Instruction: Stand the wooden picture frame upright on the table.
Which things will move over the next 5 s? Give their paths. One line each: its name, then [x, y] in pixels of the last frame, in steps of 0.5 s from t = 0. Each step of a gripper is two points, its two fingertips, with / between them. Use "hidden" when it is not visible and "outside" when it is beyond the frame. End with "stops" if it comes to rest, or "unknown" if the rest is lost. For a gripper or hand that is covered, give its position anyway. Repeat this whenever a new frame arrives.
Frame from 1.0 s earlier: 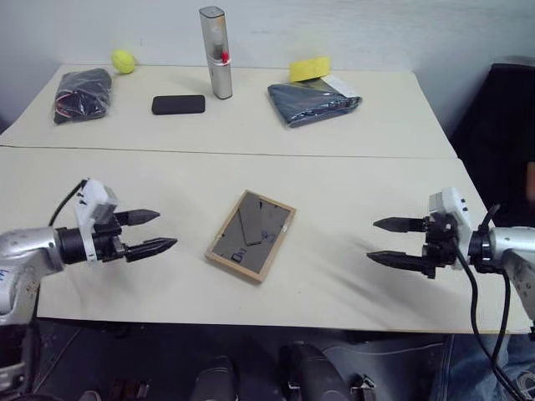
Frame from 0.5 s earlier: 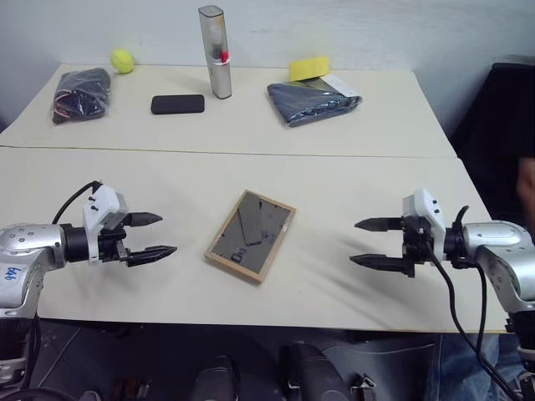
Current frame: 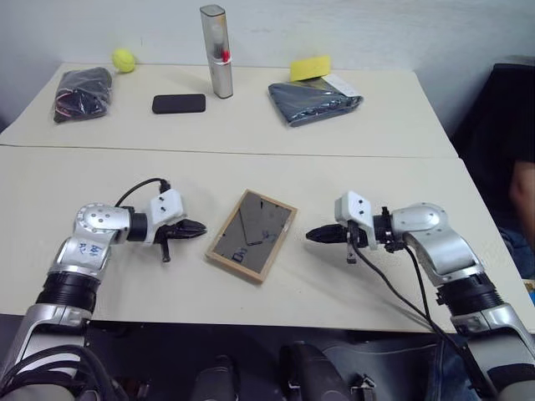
wooden picture frame: [251, 236] [267, 239] [267, 239] [262, 237] [254, 223] [248, 207] [259, 206] [244, 185] [248, 189] [245, 189] [255, 158]
left gripper: [206, 227]/[206, 231] [233, 244]/[234, 246] [221, 262]/[226, 260] [250, 262]/[258, 253] [255, 255]/[262, 248] [247, 245]/[252, 239] [258, 243]/[262, 237] [245, 226]/[249, 220] [244, 233]/[249, 227] [211, 244]/[224, 247] [179, 216]/[196, 247]
right gripper: [306, 235]/[306, 237] [293, 221]/[294, 223] [308, 239]/[309, 241] [289, 251]/[290, 254] [284, 222]/[282, 240] [282, 186]/[276, 224] [248, 192]/[240, 237] [315, 166]/[306, 208] [275, 158]/[267, 186] [253, 171]/[254, 178] [254, 159]/[252, 166]

